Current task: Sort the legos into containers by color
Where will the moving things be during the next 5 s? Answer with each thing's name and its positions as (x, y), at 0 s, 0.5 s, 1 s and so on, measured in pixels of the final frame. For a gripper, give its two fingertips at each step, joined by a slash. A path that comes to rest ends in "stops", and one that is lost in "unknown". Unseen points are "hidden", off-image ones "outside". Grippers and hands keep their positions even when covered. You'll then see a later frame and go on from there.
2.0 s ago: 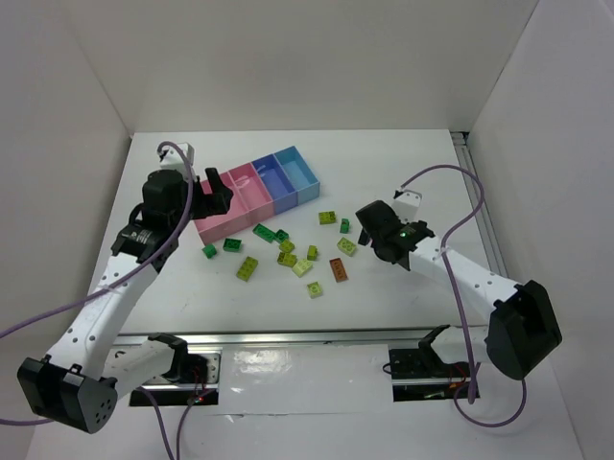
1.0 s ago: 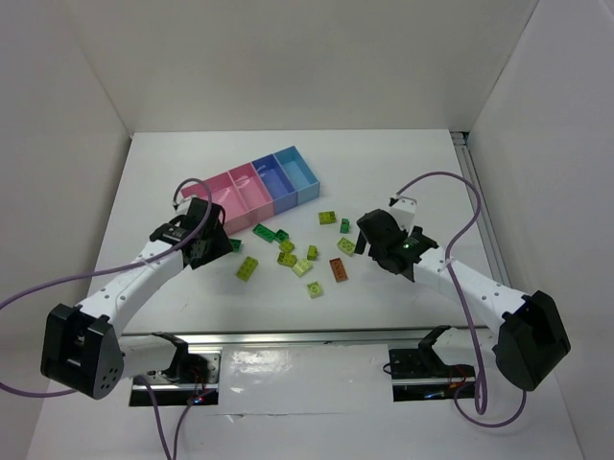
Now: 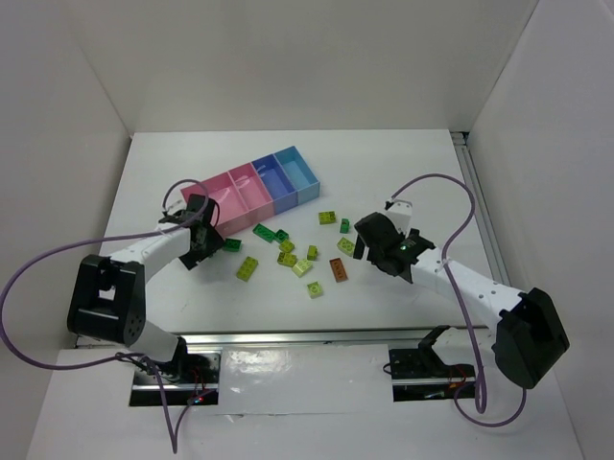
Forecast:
small dark green square brick: hidden (210, 252) (207, 242) hidden (233, 211) hidden hidden hidden hidden (233, 211) hidden
medium dark green brick: (232, 245) (232, 245) (232, 245) (232, 245) (232, 245) (232, 245) (232, 245) hidden hidden (221, 210) hidden
robot's left gripper: (196, 263)/(215, 249) (203, 254)/(212, 247) (199, 237)/(205, 232) (201, 209)/(209, 204) (207, 207)/(232, 194) (220, 250)/(246, 239) (229, 247)/(246, 238) (233, 248)/(241, 243) (232, 236)/(239, 232) (212, 205)/(235, 193) (246, 230)/(267, 224)
robot's right gripper: (365, 249)/(397, 256) (364, 254)/(396, 260) (363, 254)/(396, 260) (363, 254)/(395, 260) (361, 253)/(394, 259) (357, 259)/(389, 263) stops

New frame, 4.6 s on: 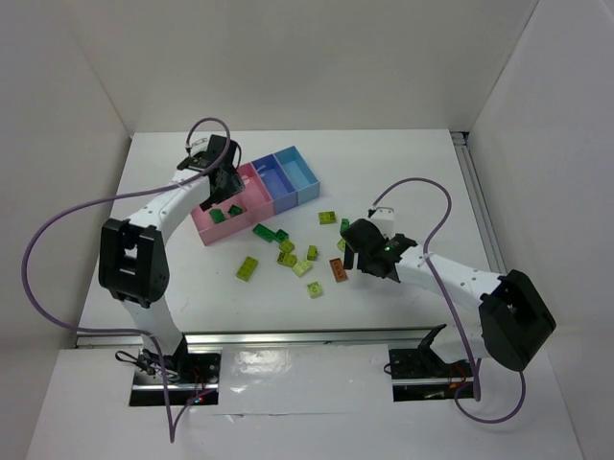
medium dark green brick: (217, 216) hidden hidden hidden hidden hidden (201, 222) hidden hidden hidden (201, 222)
long dark green brick: (264, 233) (265, 233) (265, 234) (266, 233) (265, 229) (262, 224) (216, 198) hidden hidden hidden (206, 213)
robot's left gripper: (212, 205)/(235, 192) (249, 238)/(271, 231) (255, 243)/(274, 232) (252, 243)/(274, 228) (257, 239)/(268, 232) (258, 226)/(263, 223) (205, 203)/(223, 189) (248, 219)/(275, 211) (262, 247)/(286, 237) (273, 242)/(281, 239) (221, 200)/(228, 195)
robot's right gripper: (354, 261)/(387, 264) (353, 261)/(385, 264) (354, 263)/(386, 265) (354, 268)/(386, 269) (354, 272)/(385, 272) (352, 273)/(383, 273) (345, 269)/(376, 269) (340, 250)/(373, 252) (349, 245)/(383, 250) (349, 247)/(383, 251) (340, 254)/(374, 254)

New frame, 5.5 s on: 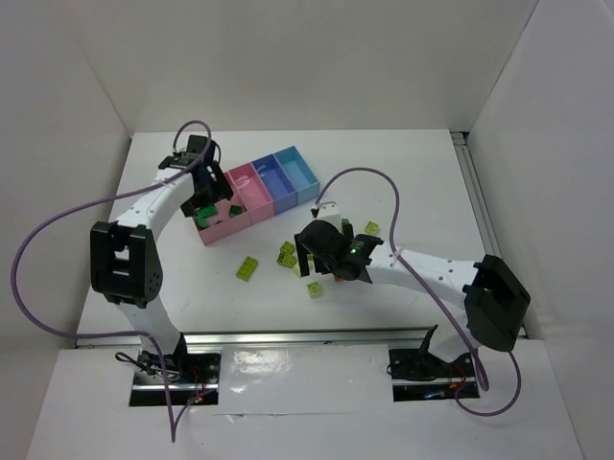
long lime green brick: (248, 268) (248, 268) (248, 267) (249, 246) (254, 205) (254, 198) (253, 196) (252, 195) hidden hidden hidden
small narrow lime brick: (312, 253) hidden (312, 253) (312, 253) (312, 253) (313, 254) (290, 212) (262, 196) hidden hidden hidden
robot's left gripper: (198, 213)/(225, 200) (222, 260)/(253, 259) (232, 269)/(257, 270) (245, 249)/(250, 249) (246, 196)/(251, 195) (240, 198)/(261, 193) (219, 180)/(244, 172) (185, 216)/(211, 202) (192, 218)/(218, 207) (246, 237)/(273, 239) (256, 243)/(284, 245)
robot's right gripper: (306, 263)/(339, 256) (314, 257)/(347, 253) (324, 242)/(354, 242) (309, 237)/(336, 236) (305, 243)/(330, 243) (310, 249)/(318, 250) (292, 214)/(301, 215) (254, 190)/(261, 190) (274, 196)/(294, 195) (331, 261)/(357, 262) (332, 268)/(342, 268)

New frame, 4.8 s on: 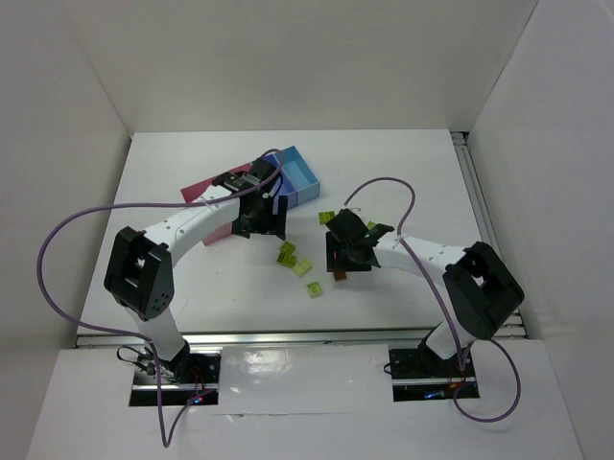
orange-brown flat brick: (339, 269) (345, 258) (348, 230) (322, 170) (304, 172) (297, 174) (296, 174) (296, 174) (296, 174) (296, 174) hidden
lime green square brick: (288, 248) (288, 248) (283, 245) (270, 226) (258, 197) stops
small narrow dark green brick: hidden hidden (344, 225) (344, 225) (344, 225) (344, 225) (344, 225) (343, 226) (331, 224) (289, 209) (234, 201)
robot's left gripper: (250, 237)/(280, 238) (265, 244)/(293, 249) (280, 248)/(286, 250) (267, 229)/(272, 229) (250, 197)/(256, 196) (236, 194)/(264, 188) (258, 204)/(286, 204) (241, 199)/(268, 197) (210, 178)/(237, 171) (185, 181)/(211, 167) (155, 196)/(179, 175)
robot's right gripper: (331, 268)/(353, 268) (335, 262)/(345, 261) (348, 226)/(359, 227) (318, 167)/(328, 169) (293, 157)/(306, 158) (301, 171)/(320, 172) (326, 202)/(350, 203) (333, 216)/(349, 218) (337, 223)/(345, 223) (277, 188)/(285, 187) (218, 187)/(235, 183)

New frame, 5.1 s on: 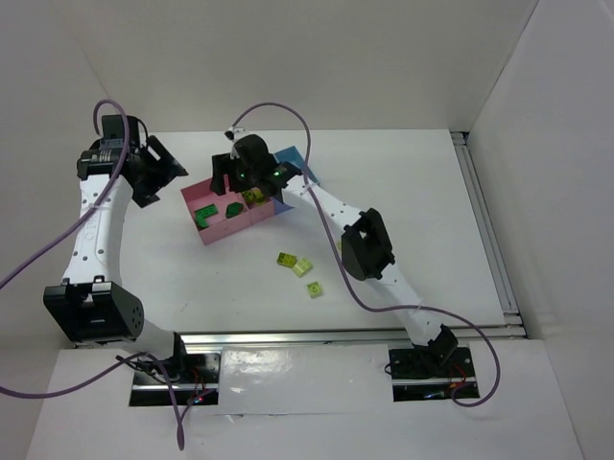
medium lime green brick: (287, 260) (287, 260) (287, 260) (287, 260) (287, 260) (287, 260) (290, 255) (290, 254) (289, 253) (289, 253) (289, 244)
robot's left gripper: (158, 197)/(182, 176) (180, 195)/(207, 182) (247, 248)/(275, 248) (264, 265)/(292, 260) (275, 268)/(294, 260) (279, 268)/(300, 259) (284, 258)/(301, 252) (276, 259)/(300, 250) (271, 260)/(297, 248) (278, 258)/(297, 247) (282, 248)/(287, 245)
robot's right gripper: (210, 188)/(232, 183) (271, 184)/(290, 182) (332, 250)/(356, 249) (307, 282)/(335, 275) (307, 292)/(326, 287) (312, 289)/(323, 286) stops

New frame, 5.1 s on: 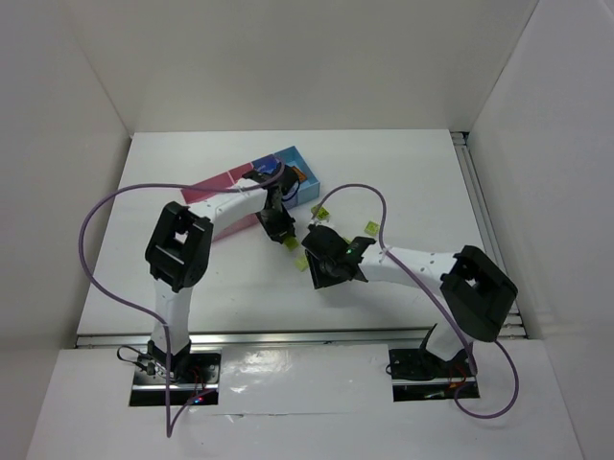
medium lime green brick: (289, 241) (249, 189) (246, 188) (246, 191) (246, 191) hidden hidden hidden (246, 191) (246, 191) hidden
pale lime rectangular brick: (346, 246) (346, 246) (346, 246) (346, 246) (346, 246) (348, 247) (350, 248) (345, 238) (300, 183) (277, 177) (285, 187)
robot's left gripper: (282, 242)/(287, 239) (253, 192)/(258, 189) (239, 194)/(256, 184) (227, 188)/(251, 174) (205, 193)/(229, 177) (258, 213)/(288, 213) (279, 247)/(304, 254) (273, 244)/(298, 251) (219, 220)/(246, 214) (218, 230)/(247, 223) (264, 242)/(292, 248)
robot's right gripper: (315, 283)/(327, 280) (314, 239)/(326, 237) (297, 187)/(308, 186) (269, 170)/(282, 169) (285, 181)/(304, 180) (332, 234)/(361, 234) (339, 245)/(357, 243) (339, 235)/(351, 234) (290, 175)/(301, 174) (263, 170)/(283, 168) (353, 187)/(379, 195)

